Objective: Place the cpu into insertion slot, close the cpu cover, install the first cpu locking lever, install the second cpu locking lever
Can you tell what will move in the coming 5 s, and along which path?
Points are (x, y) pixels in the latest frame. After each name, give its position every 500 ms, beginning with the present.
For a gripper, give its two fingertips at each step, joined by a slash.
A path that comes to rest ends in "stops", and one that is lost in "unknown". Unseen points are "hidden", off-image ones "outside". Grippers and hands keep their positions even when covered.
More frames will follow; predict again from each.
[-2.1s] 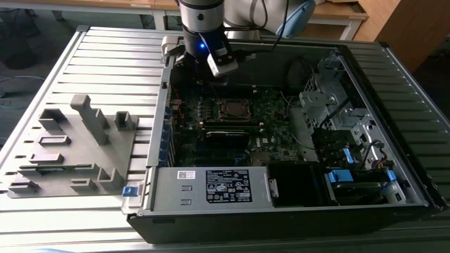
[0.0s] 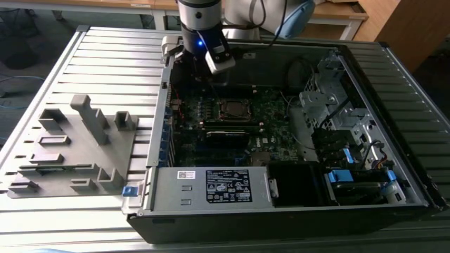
metal cpu locking lever: (213, 89) (213, 89) (213, 89) (213, 89) (213, 88) (214, 88) (217, 87) (221, 88) (226, 90) (231, 93) (231, 93)
gripper: (208, 87)/(208, 87) (208, 86)/(208, 86) (208, 85)/(208, 85) (208, 84)/(208, 84) (209, 84)/(209, 84) (212, 84)/(212, 84) (215, 84)/(215, 84) (220, 84)/(219, 84) (223, 85)/(223, 85) stops

